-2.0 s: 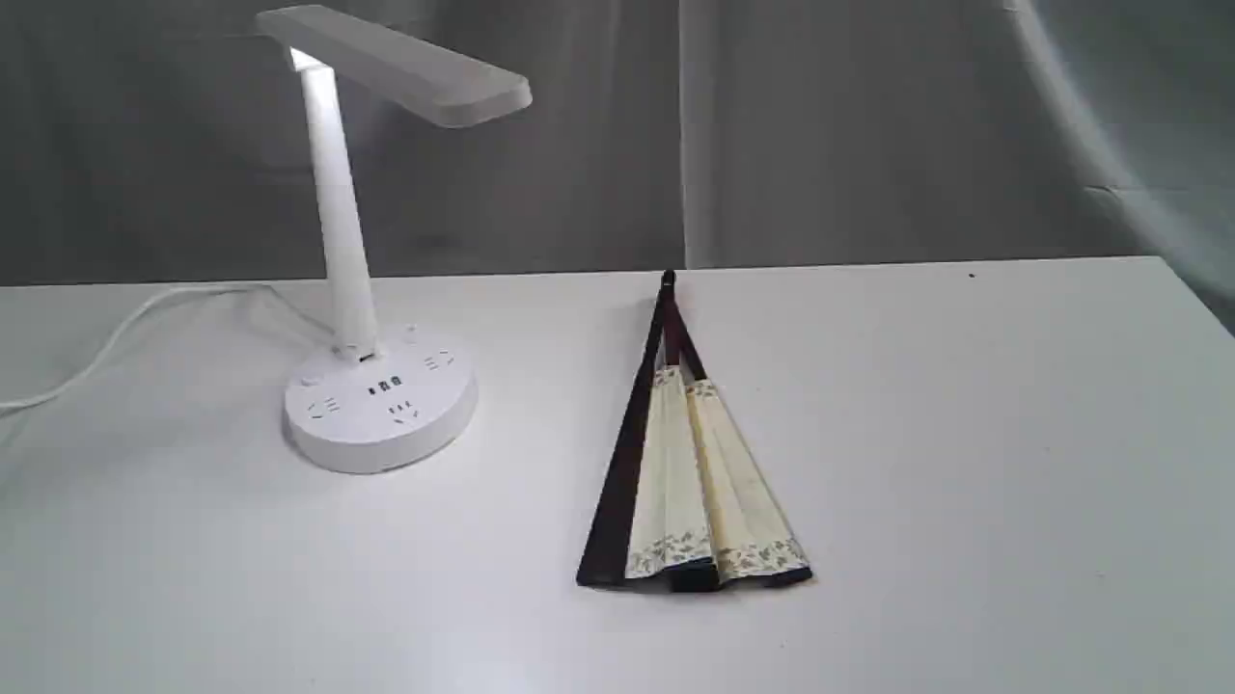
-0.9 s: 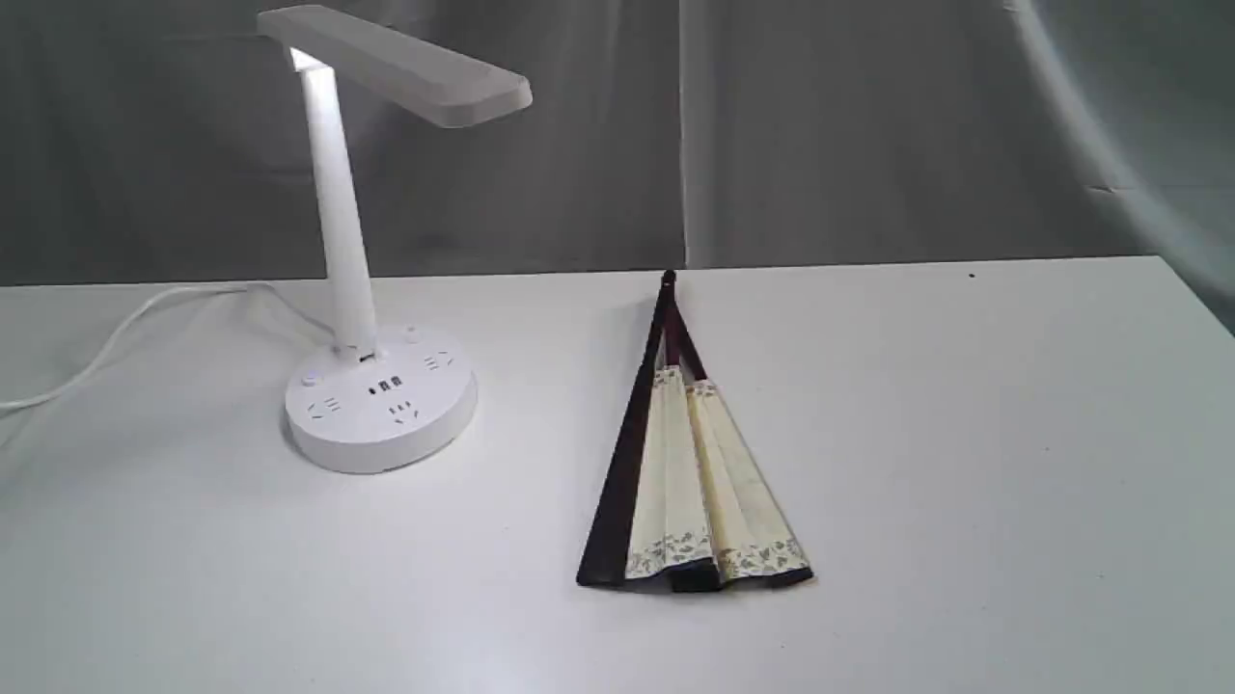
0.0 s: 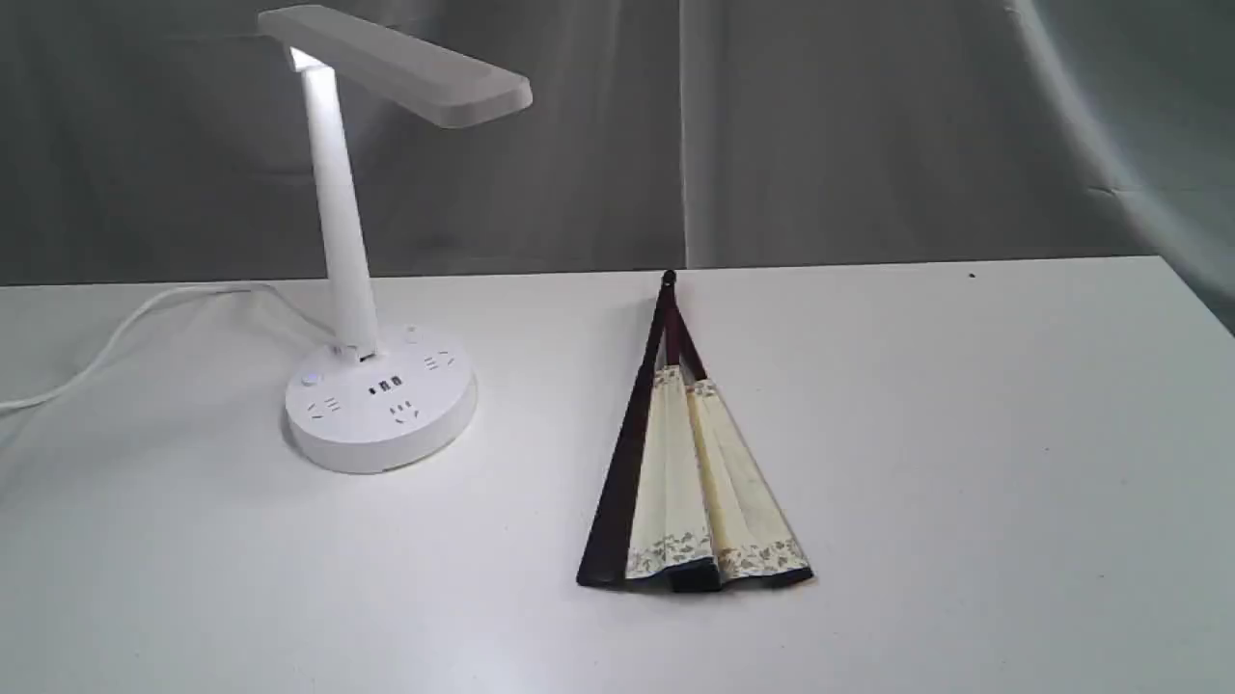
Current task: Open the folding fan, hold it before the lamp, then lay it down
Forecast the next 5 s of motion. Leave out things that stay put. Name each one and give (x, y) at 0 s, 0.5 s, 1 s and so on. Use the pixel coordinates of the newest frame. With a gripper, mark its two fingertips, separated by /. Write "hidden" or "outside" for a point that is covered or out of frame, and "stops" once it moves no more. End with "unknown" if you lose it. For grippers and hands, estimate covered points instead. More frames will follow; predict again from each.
robot's left gripper: outside outside outside (13, 619)/(13, 619) (80, 568)/(80, 568) (299, 595)/(299, 595) (450, 596)/(453, 597) (519, 521)/(575, 530) (583, 502)/(643, 511) (656, 453)/(727, 464) (654, 464)/(724, 473)
robot's right gripper: outside outside (1219, 606)/outside (1212, 609)/outside (1194, 506)/outside (1166, 534)/(1230, 537) (1166, 531)/(1230, 534) (1165, 523)/(1229, 526) stops

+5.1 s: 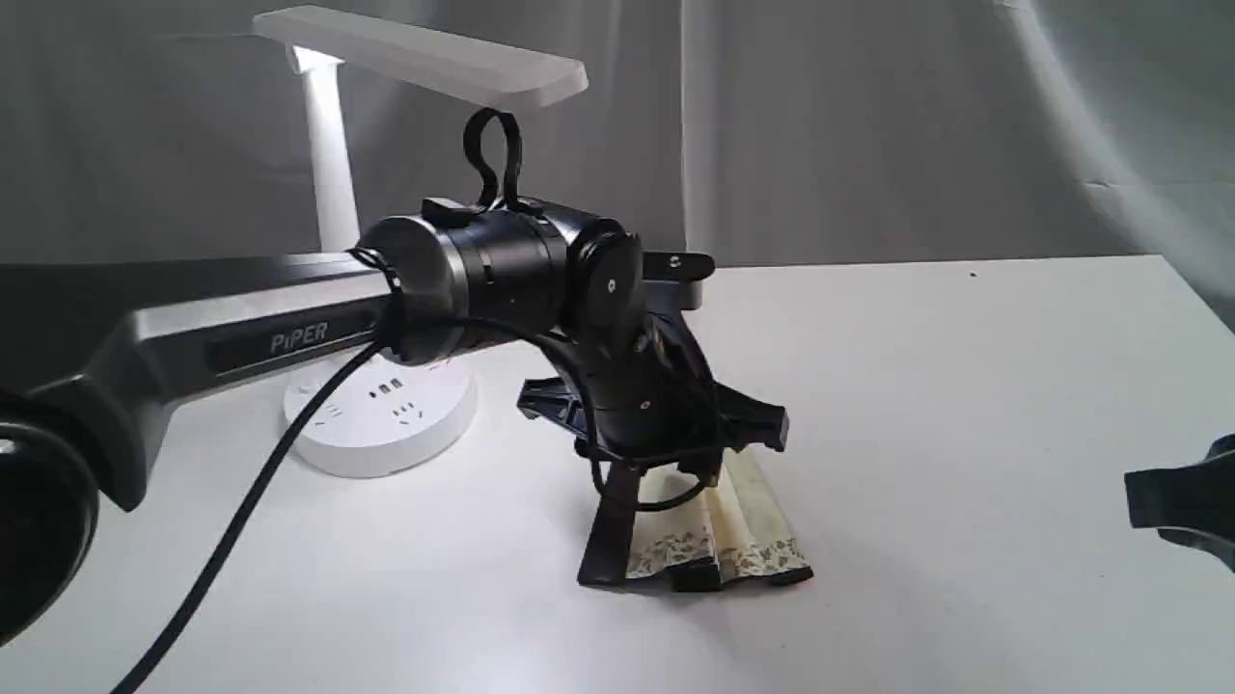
cream folding fan with dark red ribs: (685, 478) (685, 478) (685, 478) (685, 478) (685, 478) (686, 479) (691, 485) (696, 502) (722, 543) (755, 564) (766, 556)
robot's left gripper: (655, 465)/(724, 474) (647, 465)/(716, 478) (644, 469)/(713, 483) (647, 495)/(716, 508) (674, 465)/(741, 474) (643, 437)/(728, 460) (649, 454)/(729, 491) (670, 483)/(726, 552) (694, 550)/(706, 620) (668, 532)/(635, 596) (711, 459)/(680, 525)

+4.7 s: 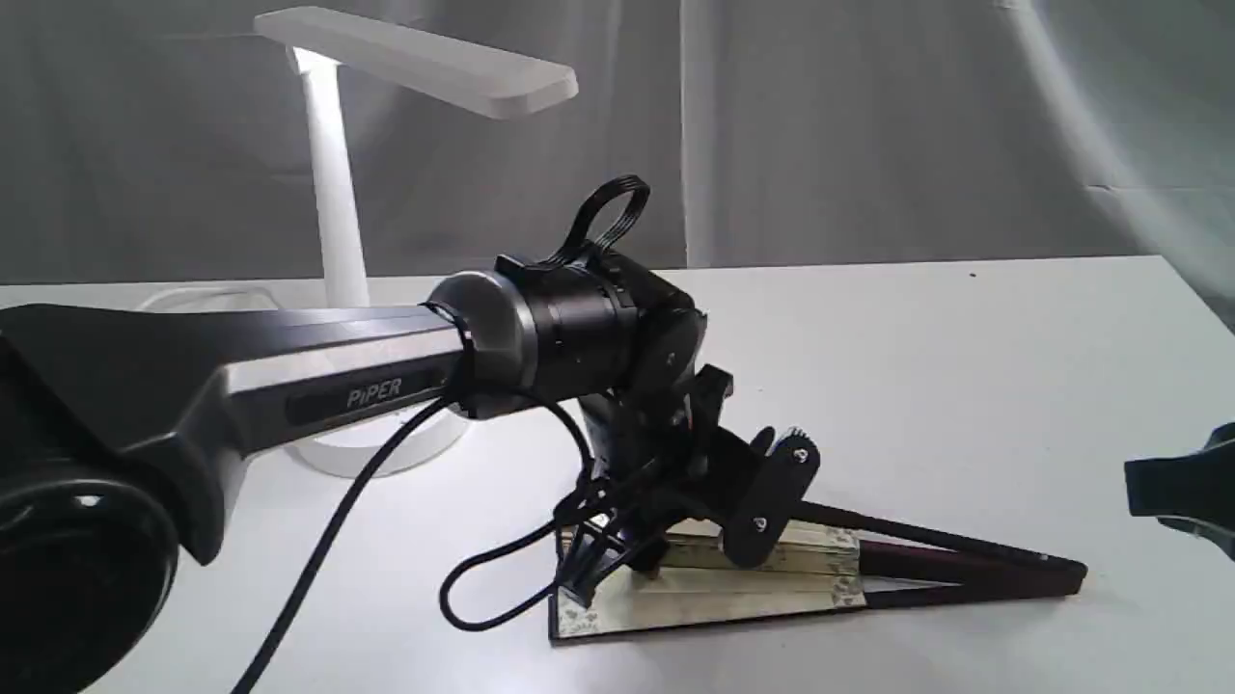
cream folding fan with dark red ribs: (760, 563) (772, 549) (772, 550) (772, 551) (772, 551) (769, 556) (762, 526) (761, 489) (782, 459) (803, 429) (824, 406)
robot's left gripper: (687, 510)/(647, 570) (705, 420)/(705, 493) (644, 470)/(690, 529) (643, 566)/(714, 599) (654, 592)/(729, 619) (652, 595)/(728, 621) (651, 594)/(727, 621) (641, 576)/(717, 605) (657, 506)/(729, 531) (651, 507)/(714, 531) (628, 557)/(689, 584)
robot's right gripper: (1161, 500)/(1224, 504) (1161, 526)/(1225, 530) (1123, 494)/(1184, 499) (946, 437)/(988, 441) (855, 489)/(895, 496) (827, 520)/(860, 528) (807, 508)/(822, 514) (828, 421)/(833, 427) (871, 365)/(876, 372) stops

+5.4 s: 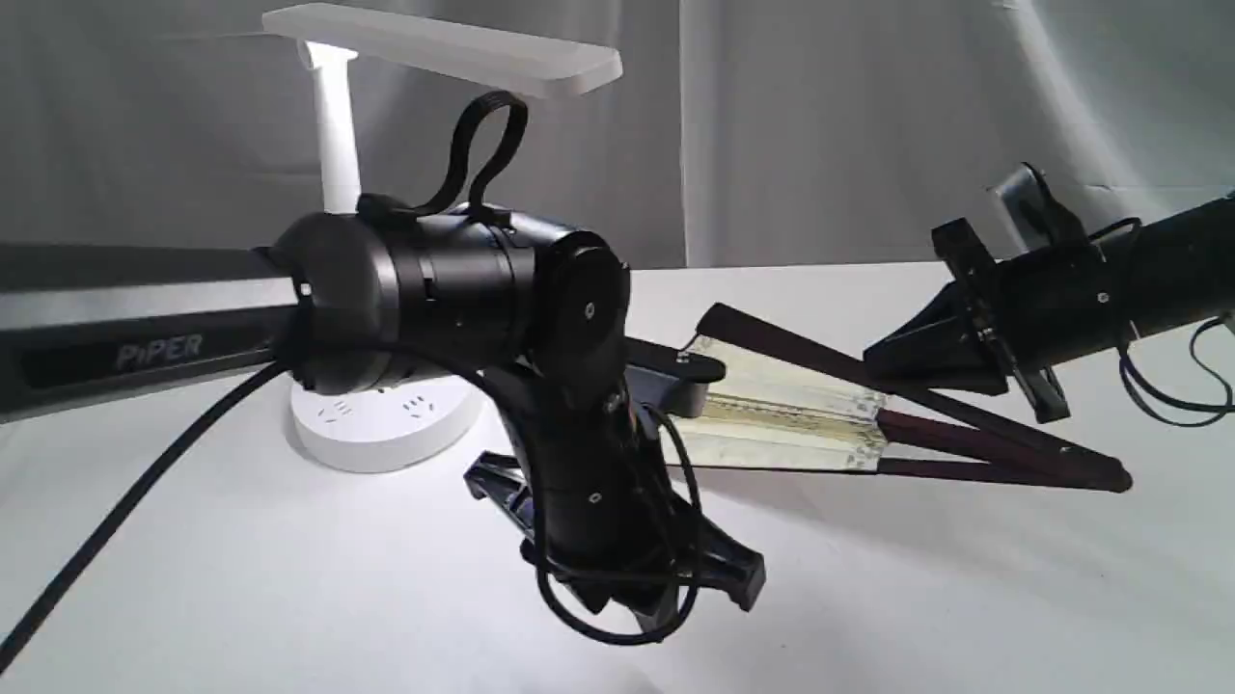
cream folding fan with dark red ribs: (841, 409) (816, 382) (810, 389) (804, 415) (806, 393) (805, 381) (803, 375) (803, 374) (803, 374) (806, 375) (821, 389)
robot's left gripper: (610, 602)/(669, 628) (579, 525)/(635, 549) (549, 394)/(606, 413) (543, 385)/(601, 404) (559, 393)/(612, 399) (582, 495)/(613, 430) (644, 504)/(636, 421) (665, 444)/(649, 366) (681, 409)/(661, 340) (670, 378)/(669, 373) (672, 377)/(671, 374)
robot's right gripper: (866, 367)/(870, 373) (853, 329)/(857, 337) (846, 333)/(849, 341) (841, 374)/(844, 382) (842, 361)/(845, 369) (845, 333)/(847, 341) (844, 329)/(847, 337) (845, 329)/(847, 337) (845, 329)/(847, 337) (845, 329)/(848, 337) (842, 321)/(850, 347)

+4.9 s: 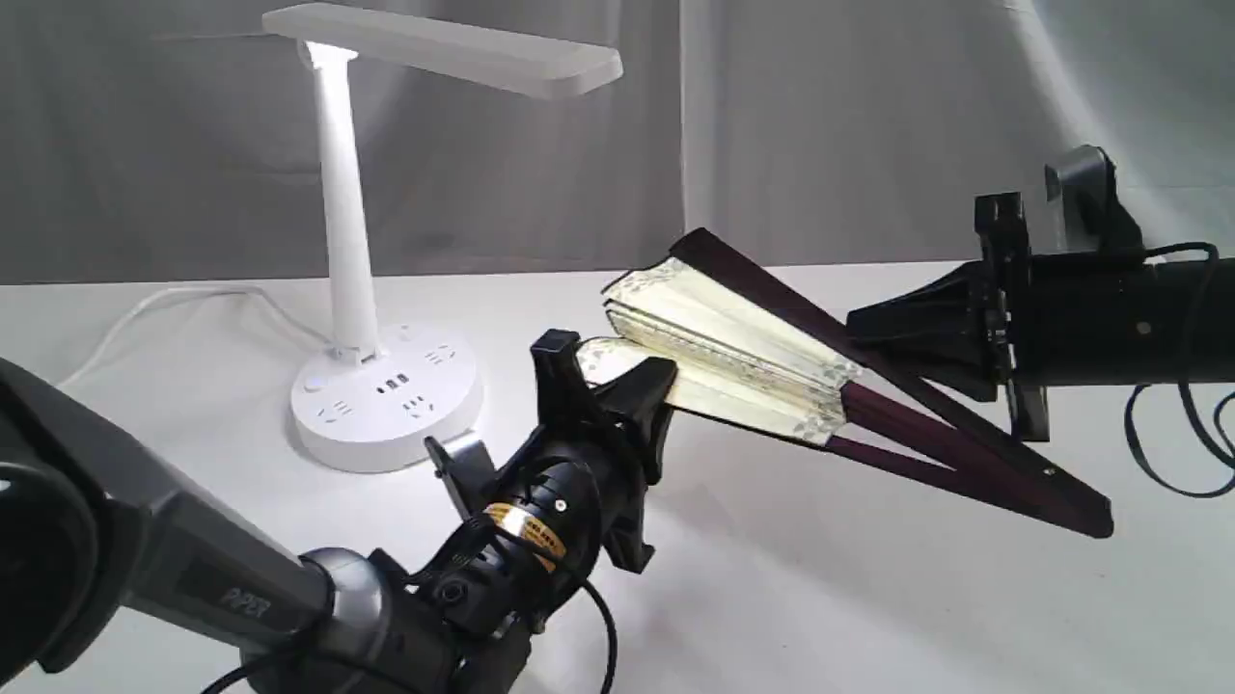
cream folding fan with dark red ribs: (810, 378) (862, 436) (823, 474) (831, 474) (810, 463) (754, 435) (706, 409) (687, 389) (668, 369) (653, 353) (661, 349)
robot's left gripper: (671, 377)/(670, 373) (704, 394)/(704, 392) (686, 398)/(686, 396) (722, 390)/(722, 387) (725, 378)/(725, 375) (669, 348)/(669, 345) (573, 315)/(572, 313) (482, 316)/(481, 313) (430, 308)/(430, 305) (411, 374)/(410, 372) (384, 437)/(383, 434)
robot's right gripper: (845, 329)/(848, 339) (831, 322)/(843, 379) (825, 341)/(832, 392) (803, 341)/(813, 406) (807, 355)/(808, 364) (746, 335)/(746, 344) (693, 291)/(694, 300) (689, 268)/(690, 277) (765, 243)/(765, 252) (836, 230)/(836, 239) (919, 219)/(918, 228)

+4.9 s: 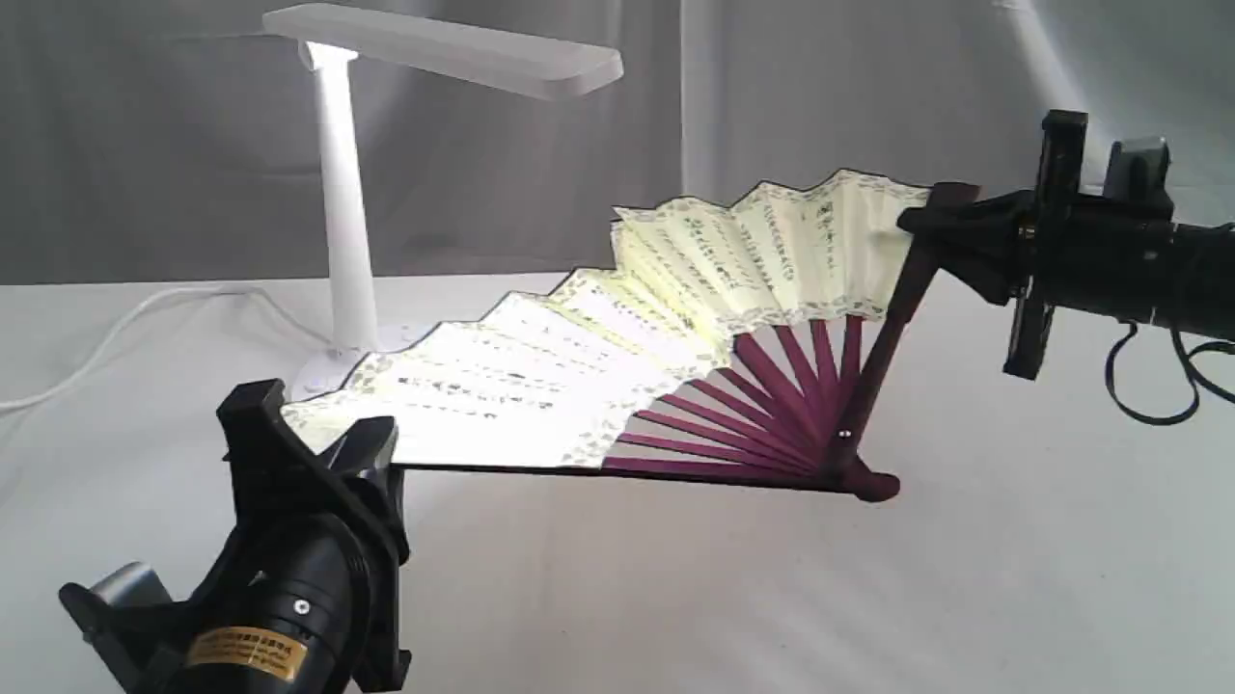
cream folding fan with dark red ribs: (656, 355) (683, 326) (683, 316) (691, 312) (699, 308) (706, 305) (685, 292) (654, 272) (617, 235) (594, 216) (579, 175)
robot's left gripper: (387, 434)/(385, 431) (394, 424)/(392, 421) (386, 426)/(385, 423) (414, 392)/(412, 388) (418, 393)/(416, 389) (419, 392)/(418, 389) (421, 384)/(419, 380) (372, 367)/(370, 363) (299, 356)/(296, 352) (256, 333)/(253, 328) (214, 292)/(211, 287)
robot's right gripper: (899, 221)/(898, 231) (996, 220)/(995, 230) (1017, 228)/(1015, 238) (1062, 231)/(1060, 241) (1075, 237)/(1073, 247) (1112, 248)/(1111, 258) (1120, 251)/(1118, 261) (1086, 211)/(1084, 222) (1070, 152)/(1068, 162) (1080, 139)/(1078, 151) (1099, 85)/(1096, 99)

